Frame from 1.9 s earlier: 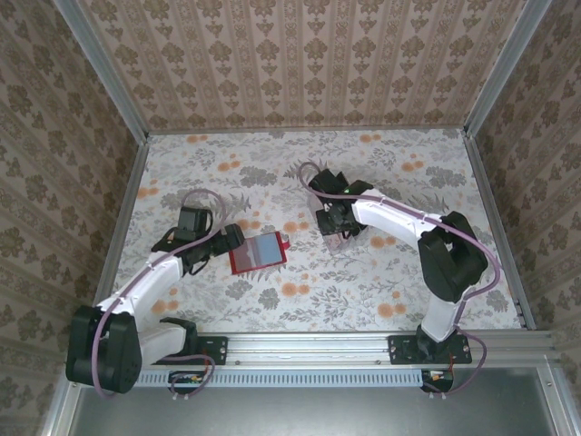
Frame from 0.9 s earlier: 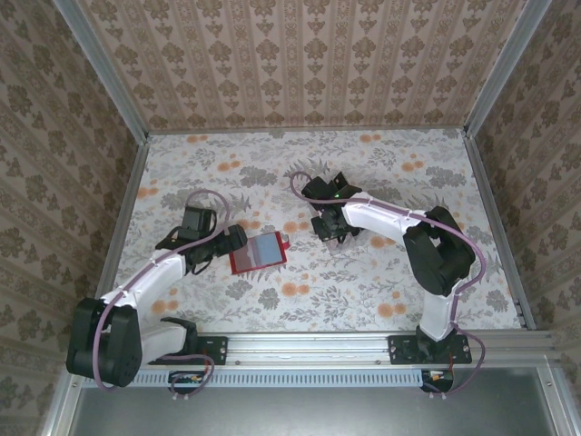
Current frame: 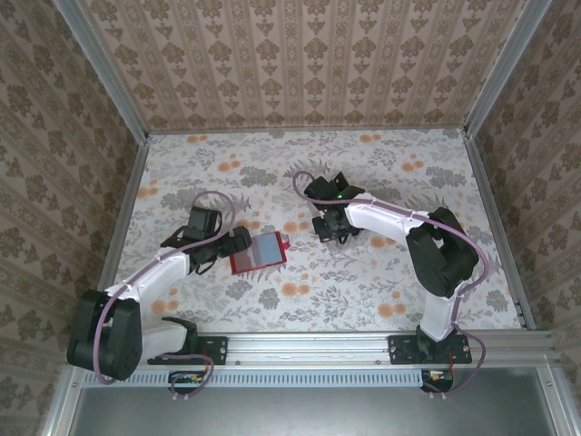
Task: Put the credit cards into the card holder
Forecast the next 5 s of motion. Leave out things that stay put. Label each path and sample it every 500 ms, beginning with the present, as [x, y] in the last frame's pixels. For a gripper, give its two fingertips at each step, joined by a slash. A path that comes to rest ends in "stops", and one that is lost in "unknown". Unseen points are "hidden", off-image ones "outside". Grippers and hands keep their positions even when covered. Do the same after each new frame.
white patterned credit card: [334, 240] [333, 237] [313, 221] [300, 226] [287, 234] [276, 242] [280, 247] [276, 241] [267, 241] [261, 243] [258, 244]
robot's left gripper: [217, 249]/[245, 239] [218, 250]/[246, 240] [212, 248]/[240, 237] [204, 249]/[232, 236] [205, 249]/[233, 237] [208, 250]/[236, 238] [214, 252]/[243, 244] [208, 259]/[236, 252] stops
robot's right gripper: [328, 233]/[332, 232] [330, 231]/[330, 231] [316, 216]/[316, 216] [266, 243]/[267, 242] [261, 243]/[262, 242] [280, 244]/[281, 244] [286, 248]/[287, 249] [281, 244]/[281, 244] [268, 238]/[269, 238] [263, 243]/[263, 243] [260, 242]/[260, 242]

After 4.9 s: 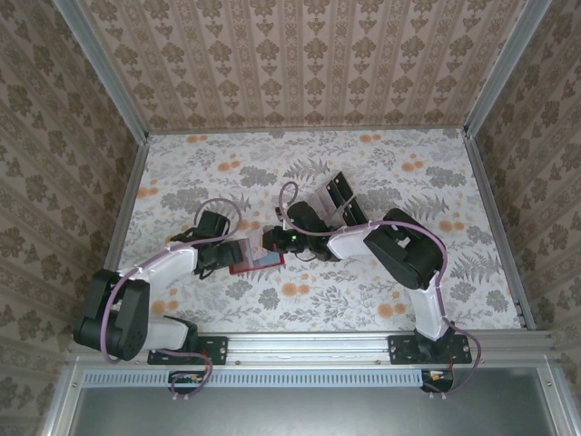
red card holder: [256, 253] [256, 253] [256, 253] [256, 254] [255, 254] [254, 255] [253, 255] [254, 254] [262, 248] [266, 245] [266, 245]
white patterned credit card: [258, 244] [257, 243] [255, 241] [256, 243] [256, 245] [255, 247] [253, 249] [255, 251] [263, 245] [268, 240] [269, 235]
robot's left gripper: [207, 263]/[234, 256] [205, 261]/[234, 253] [209, 266]/[234, 258] [209, 268]/[233, 260] [209, 268]/[233, 261] [209, 268]/[233, 261] [209, 268]/[233, 261] [209, 266]/[232, 258] [211, 259]/[235, 252] [217, 250]/[243, 245] [216, 253]/[242, 249]
robot's right gripper: [261, 243]/[261, 243] [260, 242]/[260, 242] [258, 240]/[259, 240] [260, 242]/[261, 242] [261, 243]/[261, 243] [259, 246]/[259, 247] [256, 249]/[257, 249] [262, 249]/[262, 249] [274, 241]/[275, 242] [272, 239]/[272, 240] [273, 232]/[273, 232]

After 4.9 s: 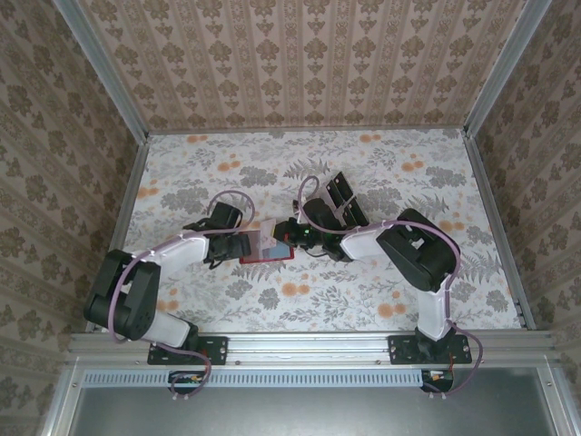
white patterned credit card: [269, 234] [268, 236] [268, 237] [268, 239] [267, 241] [267, 243] stops
robot's right gripper: [272, 233]/[273, 233] [273, 233]/[273, 233] [273, 235]/[273, 235] [270, 239]/[271, 239] [272, 242]/[272, 242] [271, 243]/[272, 243] [270, 244]/[271, 244] [268, 244]/[268, 245] [266, 244]/[266, 245] [258, 241]/[267, 245] [263, 243]/[279, 247]

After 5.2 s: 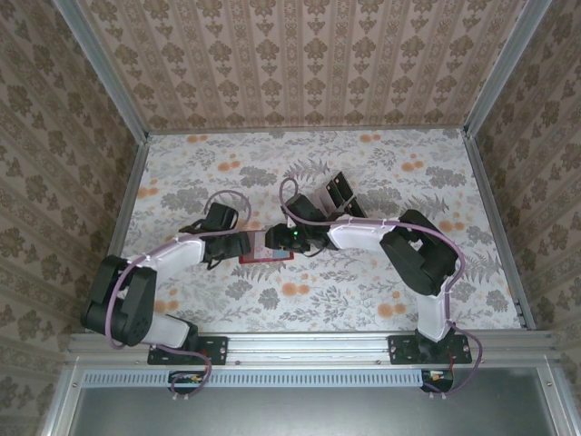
red card holder: [266, 245] [266, 245] [266, 245] [265, 246] [265, 246] [270, 249] [279, 253] stops
robot's right gripper: [268, 243]/[281, 245] [276, 241]/[279, 241] [274, 241]/[277, 241] [268, 242]/[271, 242] [259, 244]/[262, 244] [265, 248]/[270, 248] [267, 248]/[277, 248] [273, 245]/[275, 245] [279, 249]/[279, 249] stops

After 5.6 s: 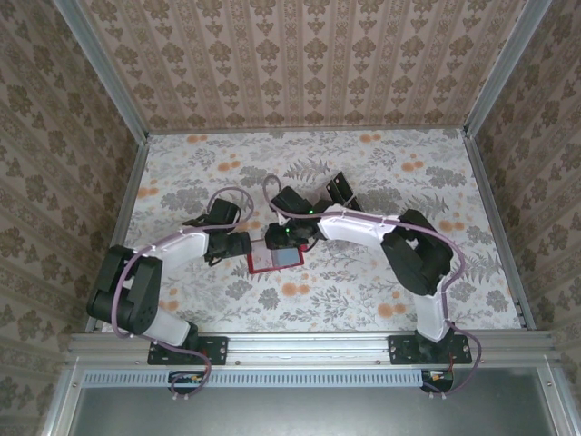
robot's left gripper: [218, 252]/[243, 247] [228, 254]/[255, 249] [232, 256]/[259, 252] [228, 253]/[255, 248] [241, 256]/[268, 255] stops
robot's right gripper: [271, 243]/[278, 243] [279, 238]/[290, 237] [278, 243]/[289, 243] [268, 245]/[281, 246] [268, 244]/[281, 246] [267, 244]/[281, 246] [268, 242]/[283, 244] [276, 237]/[292, 241] [273, 240]/[288, 243] [265, 241]/[280, 244] [266, 238]/[282, 242]

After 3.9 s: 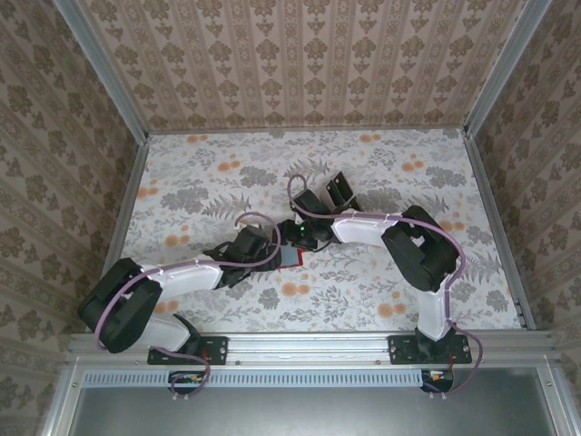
red card holder: [275, 253] [275, 253] [275, 253] [275, 253] [275, 253] [275, 253] [275, 253] [266, 255] [262, 256] stops
robot's left gripper: [247, 255]/[274, 253] [247, 256]/[275, 255] [246, 256]/[272, 255] [246, 256]/[271, 254] [246, 256]/[271, 254] [246, 256]/[271, 254] [245, 256]/[272, 255] [221, 253]/[250, 247] [214, 260]/[243, 253] stops
robot's right gripper: [275, 241]/[291, 244] [265, 241]/[281, 244] [266, 239]/[281, 243] [272, 235]/[287, 239] [271, 238]/[286, 242] [267, 240]/[280, 244] [265, 242]/[278, 245] [252, 245]/[266, 248] [242, 250]/[258, 252] [237, 248]/[255, 250] [251, 234]/[268, 235]

